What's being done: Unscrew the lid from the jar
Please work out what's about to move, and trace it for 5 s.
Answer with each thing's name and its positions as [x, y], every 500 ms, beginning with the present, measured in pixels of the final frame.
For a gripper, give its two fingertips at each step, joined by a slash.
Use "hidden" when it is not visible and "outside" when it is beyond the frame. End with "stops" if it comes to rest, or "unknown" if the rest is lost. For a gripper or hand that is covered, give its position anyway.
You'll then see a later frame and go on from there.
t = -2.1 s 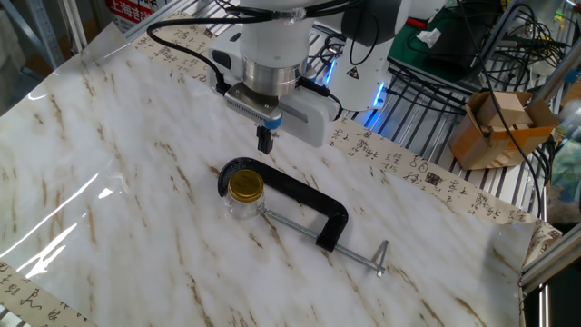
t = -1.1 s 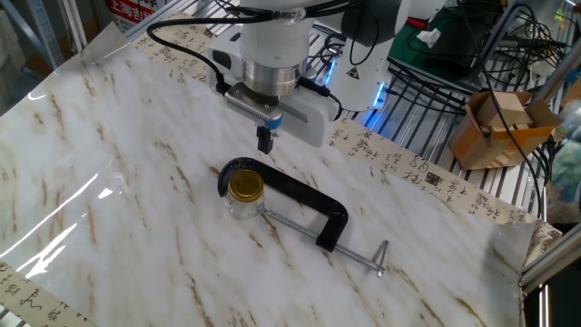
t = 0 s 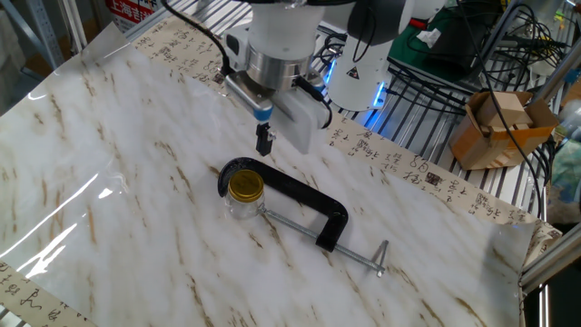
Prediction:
gripper: [264, 152]/[264, 152] [264, 153]/[264, 153] [254, 158]/[254, 158] [248, 165]/[248, 165] [246, 167]/[246, 167] [246, 170]/[246, 170] [246, 170]/[246, 170] [246, 170]/[246, 170] [248, 169]/[248, 169] stops

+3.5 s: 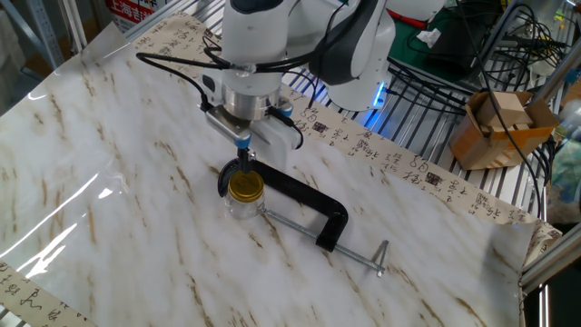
gripper: [246, 170]/[246, 170] [247, 169]/[247, 169] [250, 167]/[250, 167] [251, 166]/[251, 166] [252, 166]/[252, 166] [252, 166]/[252, 166] [252, 166]/[252, 166] [238, 156]/[266, 180] [239, 159]/[261, 187] [242, 160]/[257, 190] [246, 163]/[252, 196]

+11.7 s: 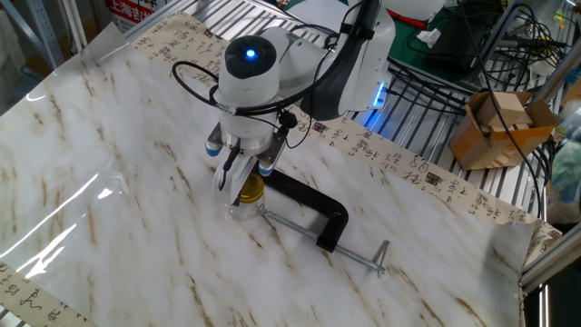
gripper: [254, 171]/[237, 202] [256, 170]/[239, 201] [255, 170]/[239, 201] [254, 170]/[239, 201] [254, 170]/[239, 201] [254, 170]/[239, 201] [252, 173]/[240, 199] [250, 173]/[242, 198] [248, 173]/[245, 199] [245, 173]/[249, 199] [244, 173]/[250, 199]

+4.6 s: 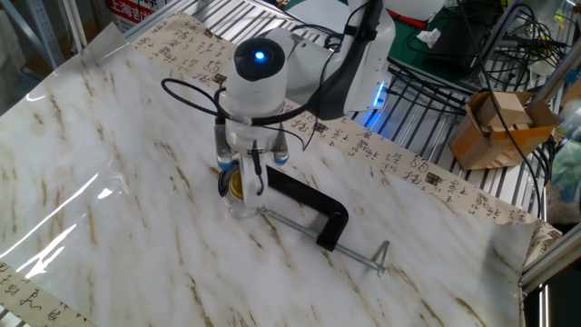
gripper: [245, 173]/[249, 199] [244, 173]/[251, 199] [243, 173]/[254, 198] [240, 174]/[257, 198] [237, 177]/[259, 197] [237, 177]/[259, 197] [236, 178]/[259, 197] [236, 178]/[259, 197] [234, 173]/[263, 199] [238, 168]/[262, 198] [241, 164]/[258, 197]

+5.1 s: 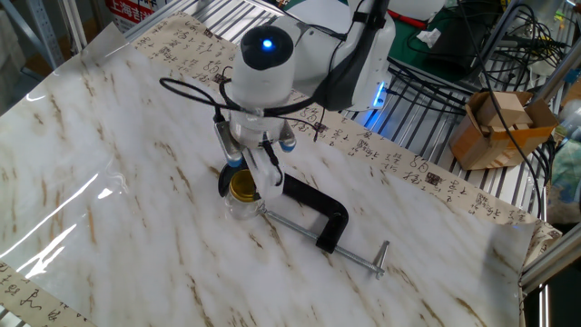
gripper: [243, 163]/[257, 196] [247, 161]/[254, 195] [253, 160]/[251, 194] [257, 162]/[248, 194] [261, 165]/[244, 194] [263, 169]/[239, 194] [263, 174]/[235, 196] stops

